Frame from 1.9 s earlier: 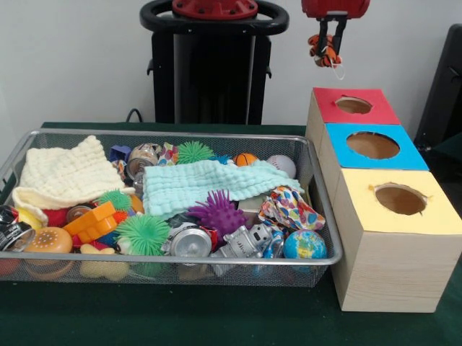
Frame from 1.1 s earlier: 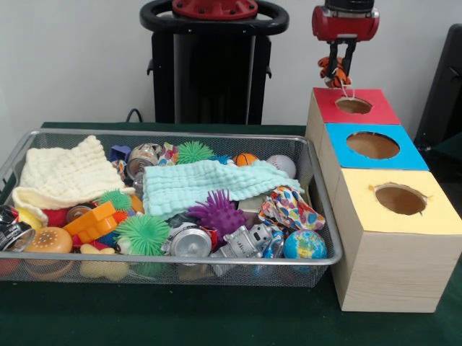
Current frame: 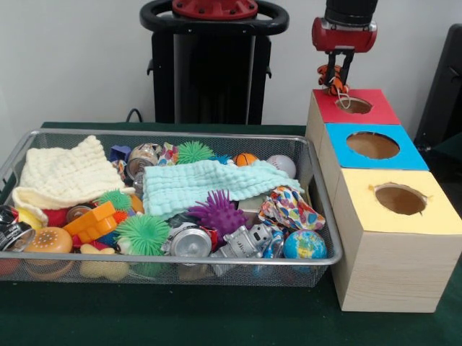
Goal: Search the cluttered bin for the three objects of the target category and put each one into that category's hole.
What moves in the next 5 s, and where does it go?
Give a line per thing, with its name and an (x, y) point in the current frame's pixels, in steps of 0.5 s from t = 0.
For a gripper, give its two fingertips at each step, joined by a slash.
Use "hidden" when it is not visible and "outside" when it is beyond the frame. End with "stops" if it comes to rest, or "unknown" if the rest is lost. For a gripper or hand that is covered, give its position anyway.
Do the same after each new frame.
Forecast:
orange striped plush tiger: (333, 80) (334, 80) (335, 79) (339, 76) (341, 74) (342, 71) (348, 71) (355, 73) (358, 74) (360, 74) (359, 80)
gripper: (331, 84)/(329, 84) (331, 84)/(329, 84) (333, 83)/(331, 82) (338, 79)/(336, 79) (340, 77)/(338, 77) (340, 74)/(338, 74) (346, 74)/(344, 74) (353, 76)/(351, 76) (356, 78)/(354, 78) stops

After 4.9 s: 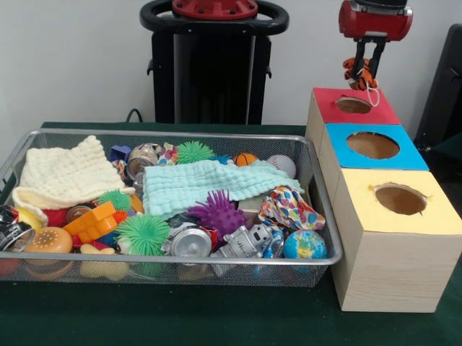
orange striped plush tiger: (360, 74) (352, 101) hidden hidden hidden hidden hidden hidden hidden hidden hidden
gripper: (358, 78)/(356, 78) (364, 77)/(341, 75) (360, 76)/(337, 74) (360, 76)/(337, 74) (352, 77)/(328, 75) (326, 78)/(300, 75) (306, 75)/(279, 71) (285, 75)/(258, 71) (264, 76)/(237, 72) (250, 76)/(223, 72) (234, 76)/(206, 72)

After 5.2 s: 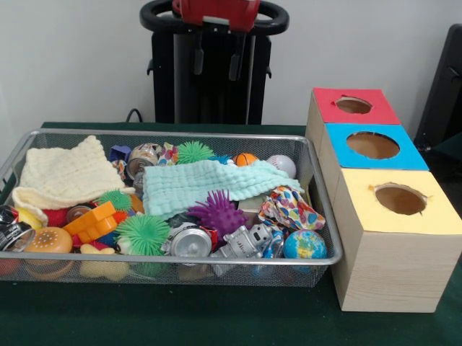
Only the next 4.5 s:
gripper: (224, 76)/(197, 72) (201, 77)/(173, 72) (179, 80)/(151, 76) (164, 82)/(136, 78) (174, 81)/(146, 78) (179, 84)/(151, 82) (168, 95)/(139, 93) (161, 104)/(131, 102) (161, 115)/(131, 114) (176, 120)/(145, 119)

